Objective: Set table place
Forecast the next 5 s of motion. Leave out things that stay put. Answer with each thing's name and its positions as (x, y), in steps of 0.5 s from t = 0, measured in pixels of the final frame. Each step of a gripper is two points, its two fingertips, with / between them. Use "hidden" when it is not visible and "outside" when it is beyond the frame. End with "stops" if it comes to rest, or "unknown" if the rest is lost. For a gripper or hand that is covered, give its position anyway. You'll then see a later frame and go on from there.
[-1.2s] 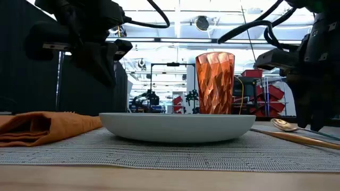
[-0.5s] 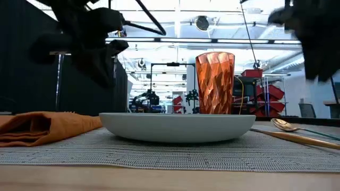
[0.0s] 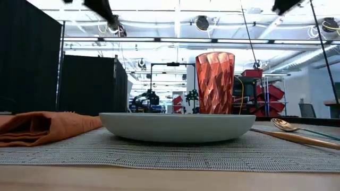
left gripper: (113, 24)/(116, 23) (66, 11)/(68, 10) (72, 3)/(74, 2) (78, 4)/(80, 2) (88, 27)/(89, 24) (93, 33)/(95, 31) (101, 44)/(103, 42) (110, 55)/(111, 53) (119, 61)/(121, 60) (122, 55)/(124, 54) (123, 56)/(124, 54)
right gripper: (273, 12)/(278, 15) outside outside outside (296, 0)/(298, 1) (279, 16)/(280, 19) (296, 34)/(298, 36) (312, 51)/(315, 53) (319, 57)/(322, 59) (295, 35)/(298, 37) (255, 23)/(257, 25)

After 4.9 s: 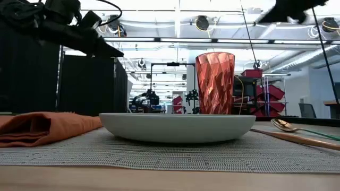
left gripper: (123, 56)/(124, 55) (123, 55)/(125, 53) (123, 56)/(124, 55) (119, 53)/(121, 52) (115, 47)/(116, 45) (108, 53)/(110, 52) (101, 59)/(103, 58) (100, 61)/(101, 59) stops
right gripper: (257, 22)/(259, 23) (248, 28)/(249, 30) (248, 42)/(249, 45) (249, 52)/(250, 54) (249, 52)/(250, 54) (248, 51)/(249, 54) (247, 51)/(248, 53) (247, 53)/(248, 55) (248, 56)/(249, 58) stops

